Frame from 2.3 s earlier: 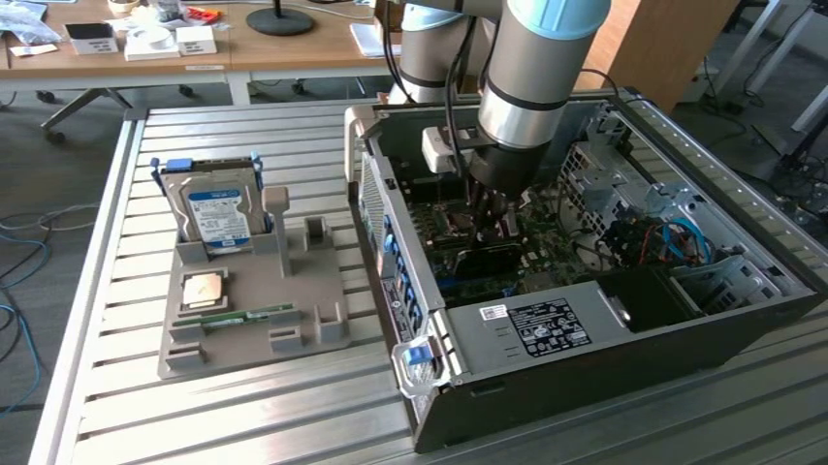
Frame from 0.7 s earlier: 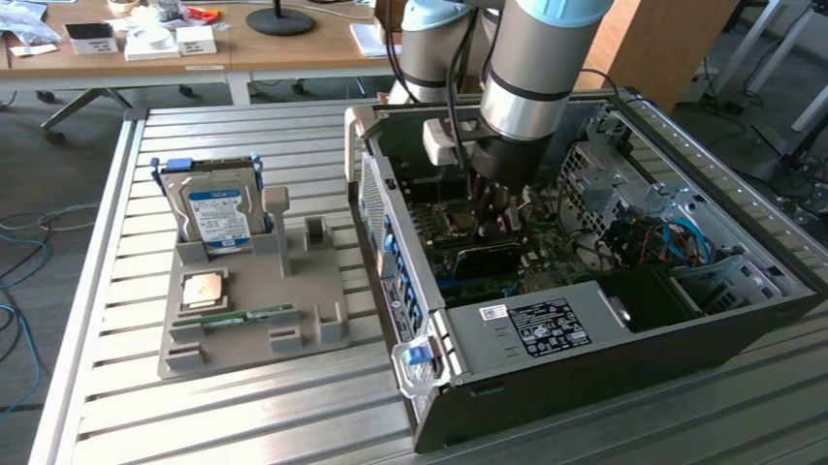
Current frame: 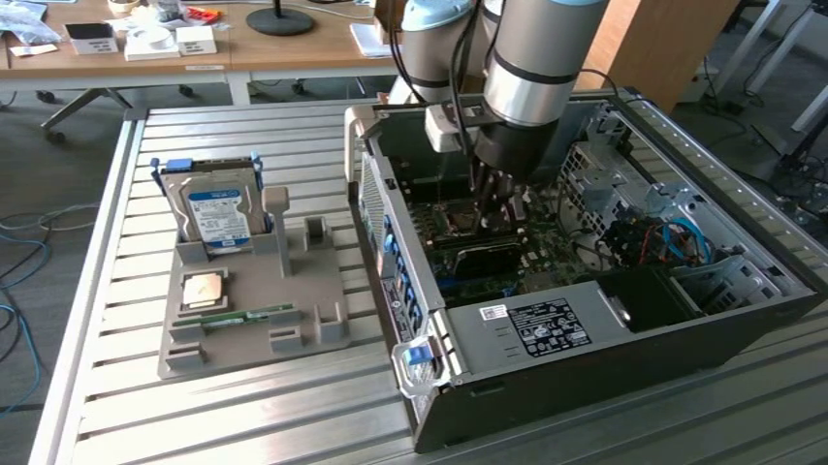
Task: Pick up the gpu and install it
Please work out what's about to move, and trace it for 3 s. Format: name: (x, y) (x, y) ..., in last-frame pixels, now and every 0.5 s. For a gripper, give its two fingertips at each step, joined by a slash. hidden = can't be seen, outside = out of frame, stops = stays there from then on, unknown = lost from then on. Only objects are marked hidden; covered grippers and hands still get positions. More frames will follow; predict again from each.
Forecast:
gripper: (480, 234)/(480, 234) (482, 227)/(482, 228) (483, 224)/(483, 224) (483, 224)/(483, 224) (484, 222)/(484, 222) (485, 216)/(486, 216) (487, 210)/(488, 210)

